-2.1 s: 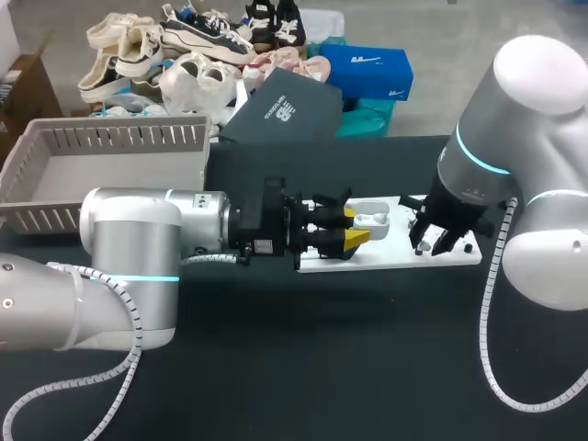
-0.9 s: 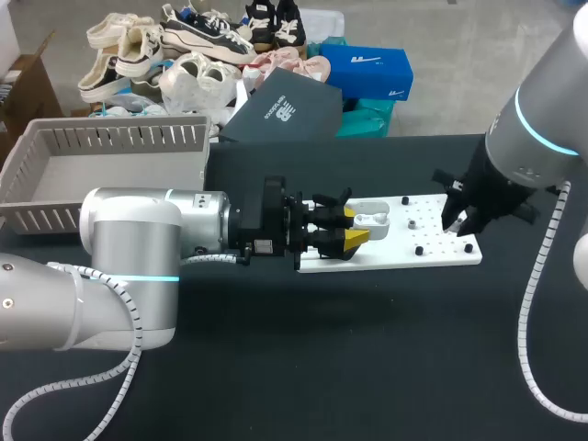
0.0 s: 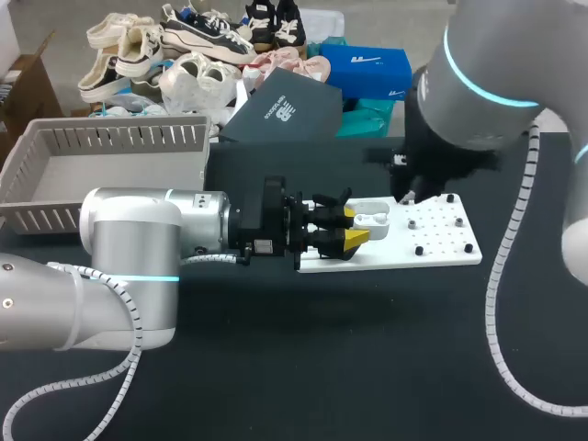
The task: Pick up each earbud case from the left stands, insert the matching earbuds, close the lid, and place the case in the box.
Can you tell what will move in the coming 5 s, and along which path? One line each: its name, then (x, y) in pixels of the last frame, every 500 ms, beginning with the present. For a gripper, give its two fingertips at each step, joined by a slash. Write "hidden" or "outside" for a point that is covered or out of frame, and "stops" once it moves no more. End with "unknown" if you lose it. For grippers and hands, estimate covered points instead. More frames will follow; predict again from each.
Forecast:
white earbud: (407, 198) (372, 206) (367, 204) (370, 200) (367, 207) (368, 207) (368, 207) (369, 209) (368, 211) stops
robot's right gripper: (406, 197)/(417, 198) (369, 208)/(380, 207) (363, 206)/(374, 204) (367, 200)/(378, 199) (364, 208)/(374, 207) (360, 208)/(371, 207) (361, 207)/(371, 205) (364, 207)/(373, 205) (364, 210)/(373, 208) stops

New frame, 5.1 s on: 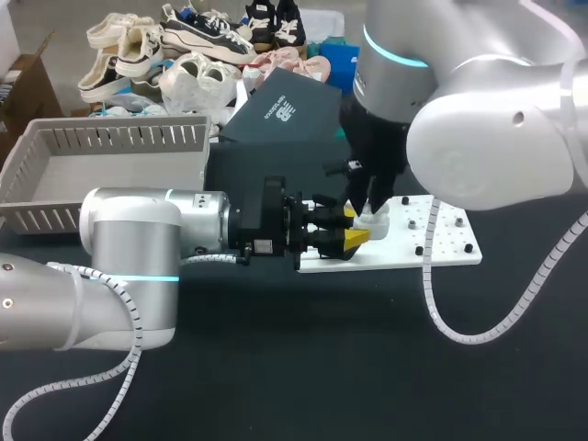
white earbud case: (368, 220) (369, 221) (369, 221) (369, 222) (369, 223) (369, 225) (338, 214) (286, 196) (235, 178) (156, 175) (135, 156)
robot's left gripper: (367, 222)/(368, 234) (368, 222)/(369, 234) (367, 222)/(368, 234) (367, 222)/(368, 234) (367, 222)/(368, 234) (367, 222)/(368, 234) (366, 217)/(367, 229) (325, 183)/(327, 195) (241, 178)/(245, 189) (145, 181)/(153, 188) (126, 162)/(135, 166)
robot's right gripper: (362, 211)/(371, 209) (363, 216)/(376, 213) (352, 203)/(397, 195) (378, 177)/(438, 189) (381, 196)/(440, 202) (384, 208)/(446, 209) (389, 194)/(453, 199) (404, 208)/(463, 201) (409, 209)/(466, 203) stops

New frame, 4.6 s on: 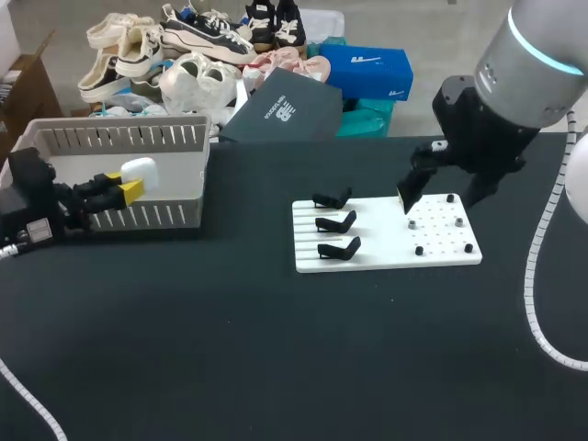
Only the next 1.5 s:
white earbud case: (139, 175) (134, 152) (160, 152) (185, 196)
robot's left gripper: (134, 180)/(142, 186) (127, 157)/(136, 161) (151, 157)/(161, 161) (149, 155)/(173, 165)

